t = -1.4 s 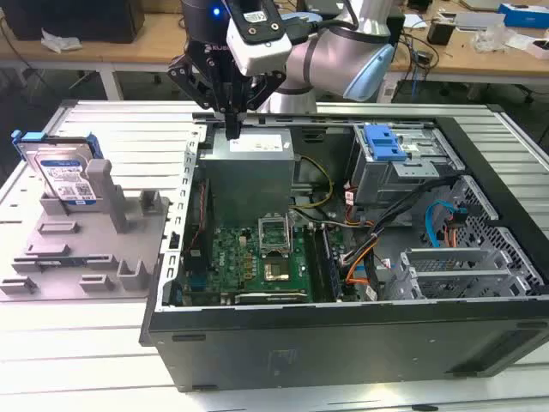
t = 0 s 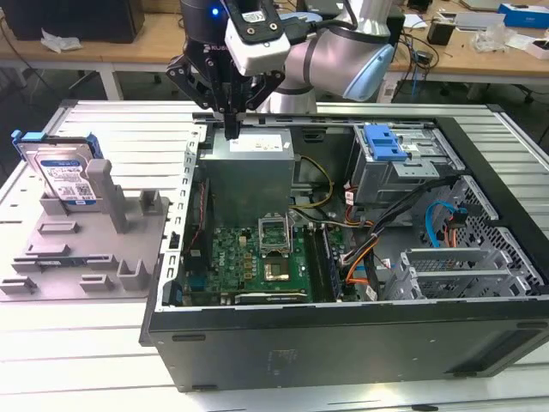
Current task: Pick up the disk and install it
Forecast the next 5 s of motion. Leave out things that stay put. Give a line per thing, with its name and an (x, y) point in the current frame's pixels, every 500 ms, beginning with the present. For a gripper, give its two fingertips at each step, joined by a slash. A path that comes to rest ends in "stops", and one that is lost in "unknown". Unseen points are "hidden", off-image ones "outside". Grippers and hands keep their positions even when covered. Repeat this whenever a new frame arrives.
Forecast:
gripper: (234, 136)/(234, 136) (214, 133)/(214, 133) (195, 130)/(194, 130) (177, 126)/(177, 126) (163, 123)/(162, 123) (151, 121)/(151, 121) (140, 118)/(140, 118) (124, 115)/(123, 115) (105, 113)/(104, 113) (90, 112)/(90, 112) (70, 111)/(70, 111)

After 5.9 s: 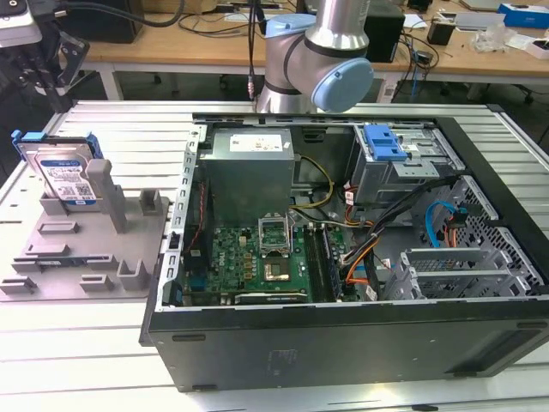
gripper: (66, 111)/(66, 111) (66, 111)/(66, 111) (66, 111)/(65, 111) (65, 111)/(64, 111) (64, 111)/(63, 111) (63, 111)/(62, 111) (62, 112)/(62, 112) (69, 111)/(54, 114) (73, 109)/(48, 116) (74, 108)/(46, 119) (72, 108)/(46, 120)

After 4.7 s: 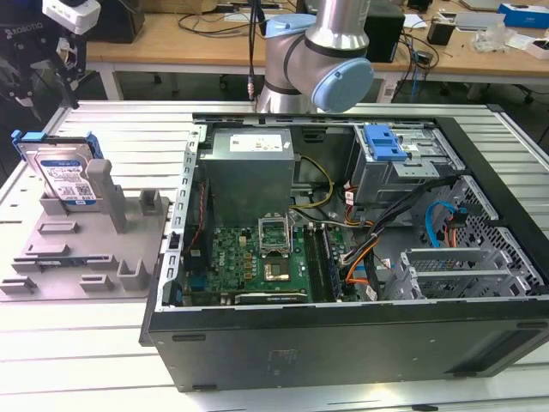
gripper: (73, 108)/(46, 119) (72, 108)/(46, 121) (69, 108)/(47, 122) (67, 108)/(48, 123) (65, 108)/(49, 124) (64, 108)/(51, 124) (66, 109)/(53, 125) (63, 109)/(50, 125) (55, 108)/(42, 124) (48, 108)/(35, 123) (46, 109)/(33, 125)

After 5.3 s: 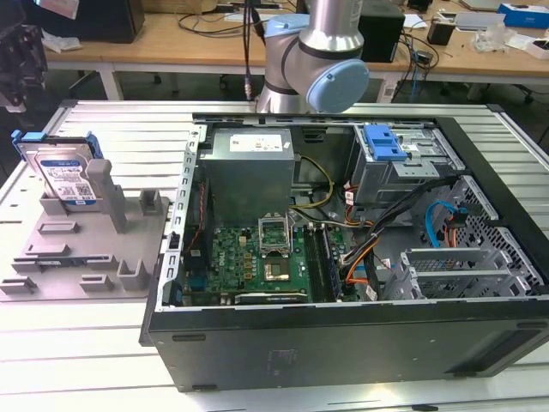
gripper: (46, 111)/(34, 126) (46, 114)/(34, 130) (45, 116)/(33, 132) (43, 119)/(31, 135) (44, 121)/(32, 137) (45, 124)/(34, 140) (46, 127)/(35, 143) (47, 129)/(35, 145) (47, 131)/(36, 147) (47, 133)/(36, 149) (48, 136)/(37, 152)

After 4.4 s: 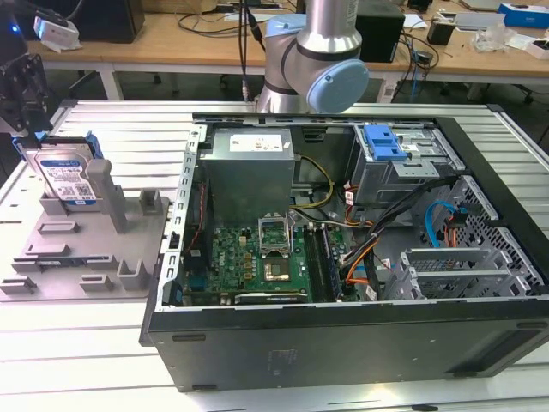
gripper: (47, 132)/(36, 148) (48, 135)/(37, 151) (49, 139)/(39, 155) (51, 141)/(40, 157) (52, 144)/(42, 160) (53, 149)/(44, 161) stops

